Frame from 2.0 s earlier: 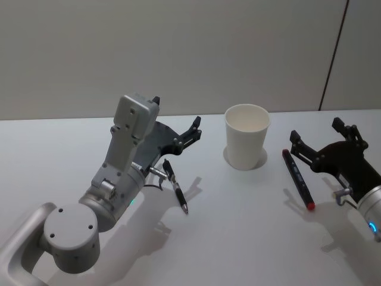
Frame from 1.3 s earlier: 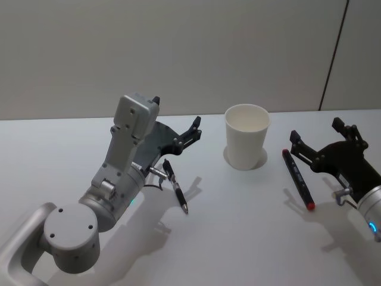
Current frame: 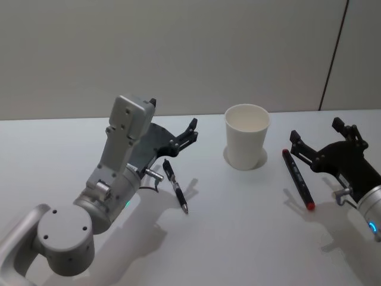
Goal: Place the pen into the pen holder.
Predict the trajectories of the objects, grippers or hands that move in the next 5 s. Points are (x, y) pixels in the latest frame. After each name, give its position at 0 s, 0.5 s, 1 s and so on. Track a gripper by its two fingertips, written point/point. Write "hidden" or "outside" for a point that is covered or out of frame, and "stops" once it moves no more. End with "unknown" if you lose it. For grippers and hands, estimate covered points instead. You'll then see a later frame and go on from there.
robot's left gripper: (154, 102)/(193, 122) (143, 111)/(182, 130) (138, 127)/(176, 146) (141, 147)/(178, 165) (141, 160)/(179, 175) (141, 166)/(178, 178) (146, 168)/(182, 178) (154, 170)/(190, 181) (154, 171)/(190, 181) (155, 177)/(191, 186) (155, 181)/(191, 190)

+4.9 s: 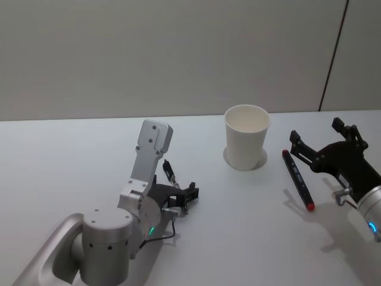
black and silver ballpoint pen: (176, 186) (176, 186) (176, 186) (176, 186) (178, 184) (178, 181) (171, 172) (158, 156) (162, 148) (183, 150) (214, 156)
robot's left gripper: (155, 181)/(191, 189) (157, 183)/(190, 190) (159, 184)/(189, 191) (167, 183)/(187, 189) (173, 184)/(178, 186) (173, 183)/(178, 185) (167, 174)/(172, 175) (152, 158)/(157, 159) (154, 151)/(160, 153) (176, 153)/(180, 156) (208, 157)/(212, 160)

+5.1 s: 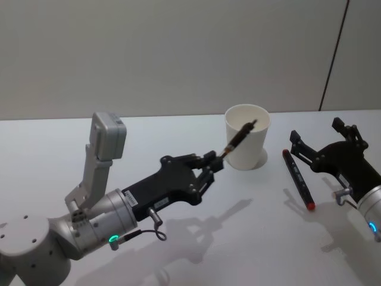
black and silver ballpoint pen: (221, 157) (240, 160) (245, 161) (249, 161) stops
robot's left gripper: (215, 158)/(219, 162) (234, 161)/(238, 166) (240, 163)/(244, 167) stops
robot's right gripper: (293, 132)/(333, 119) (293, 132)/(333, 119) (292, 131)/(332, 119) (296, 133)/(335, 122) (300, 144)/(335, 135) (300, 149)/(327, 145) (298, 142)/(313, 148) (280, 135)/(293, 146) (263, 129)/(279, 142) (255, 126)/(272, 138) (254, 126)/(266, 134)

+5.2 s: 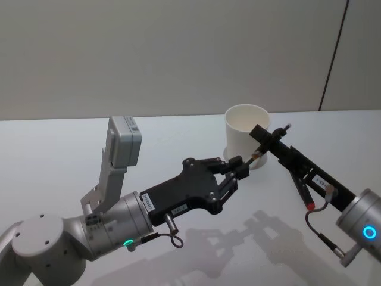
black and silver ballpoint pen: (249, 161) (250, 161) (251, 162) (252, 161) (263, 156) (289, 146) (289, 120) (289, 94) (280, 83) (262, 95) (254, 106)
robot's left gripper: (242, 163)/(246, 168) (242, 163)/(246, 168) (241, 159)/(251, 171) (236, 151)/(259, 179) (233, 149)/(261, 182) stops
robot's right gripper: (256, 127)/(264, 133) (260, 130)/(262, 132) (260, 130)/(263, 132) (260, 130)/(262, 132) (267, 127)/(270, 129) (300, 113)/(304, 114) (306, 86)/(312, 85) (290, 60)/(297, 58) (276, 59)/(282, 56) (254, 71)/(259, 69) (243, 81)/(248, 79)

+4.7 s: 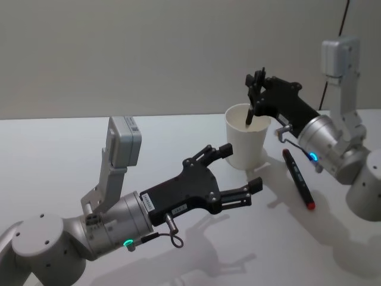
black and silver ballpoint pen: (255, 99) (254, 110) (257, 129) stops
robot's left gripper: (233, 149)/(261, 182) (233, 149)/(261, 182) (233, 149)/(261, 182) (233, 149)/(261, 182) (231, 148)/(260, 181) (214, 136)/(246, 164) (194, 123)/(228, 147) (172, 109)/(209, 130) (158, 101)/(197, 120) stops
robot's right gripper: (248, 77)/(253, 74) (237, 83)/(249, 78) (227, 87)/(254, 77) (227, 85)/(262, 71) (234, 86)/(270, 72) (258, 104)/(295, 92) (281, 123)/(321, 110) (293, 132)/(334, 119) (293, 132)/(333, 119) (294, 133)/(335, 122) (304, 132)/(346, 123)

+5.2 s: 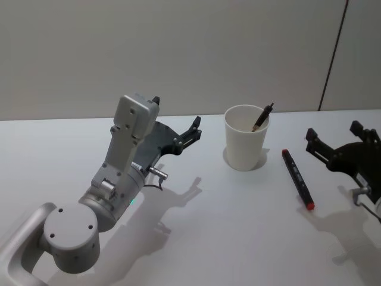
robot's right gripper: (309, 130)/(352, 122) (316, 130)/(360, 125) (312, 140)/(354, 137) (306, 156)/(347, 153) (297, 165)/(336, 161) (288, 168)/(327, 163) (283, 171)/(320, 165) (279, 171)/(315, 164) (279, 171)/(315, 165) (282, 171)/(312, 166) (284, 170)/(310, 166)

